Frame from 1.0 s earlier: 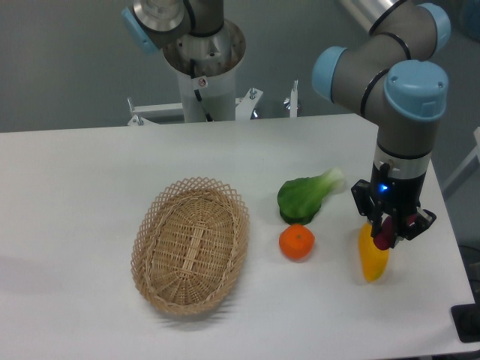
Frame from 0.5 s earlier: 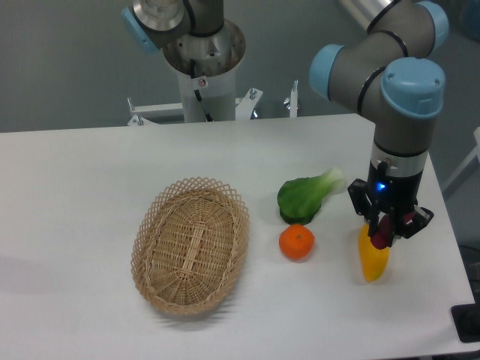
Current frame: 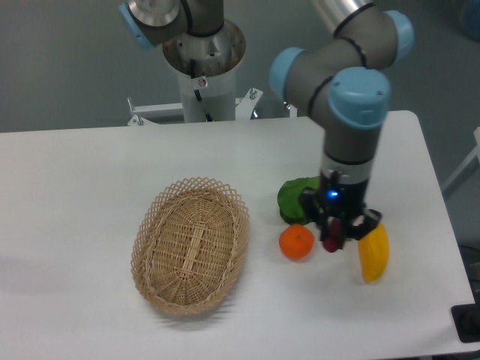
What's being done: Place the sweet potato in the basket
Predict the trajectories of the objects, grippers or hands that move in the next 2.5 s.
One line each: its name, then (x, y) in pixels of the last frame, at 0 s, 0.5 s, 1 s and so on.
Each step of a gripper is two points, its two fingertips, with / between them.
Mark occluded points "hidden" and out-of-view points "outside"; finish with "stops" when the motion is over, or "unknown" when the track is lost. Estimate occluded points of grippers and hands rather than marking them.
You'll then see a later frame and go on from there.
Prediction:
purple sweet potato: (341, 229) (253, 230) (213, 236) (200, 245) stops
gripper: (342, 244)/(325, 238) (252, 245)/(238, 240) (205, 249)/(192, 243) (213, 258)/(179, 241) (258, 272)/(217, 259) (358, 249)/(312, 232)

